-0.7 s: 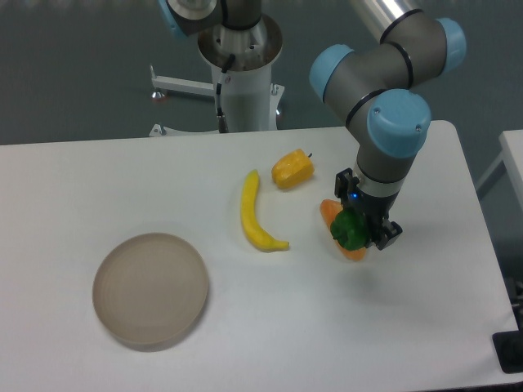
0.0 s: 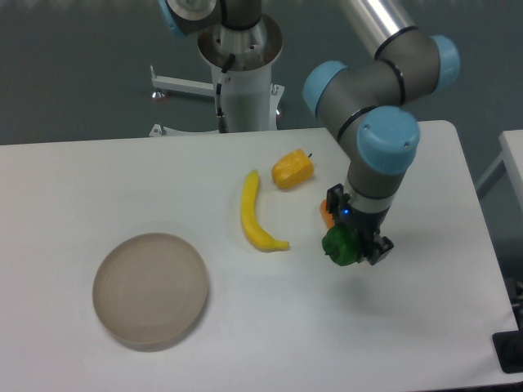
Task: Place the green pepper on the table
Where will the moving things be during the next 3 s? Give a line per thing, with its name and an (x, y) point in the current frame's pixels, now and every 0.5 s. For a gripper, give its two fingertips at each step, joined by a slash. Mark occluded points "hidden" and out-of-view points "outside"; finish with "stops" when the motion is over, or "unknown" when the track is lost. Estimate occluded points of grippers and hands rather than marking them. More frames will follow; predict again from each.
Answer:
green pepper: (345, 244) (290, 265) (245, 273) (255, 291) (259, 292) stops
gripper: (352, 250)/(349, 245) (290, 271)/(287, 266) (245, 270)/(240, 263) (262, 296)/(254, 286) (296, 300)/(265, 268) (358, 278)/(324, 244) (371, 246)/(343, 209)

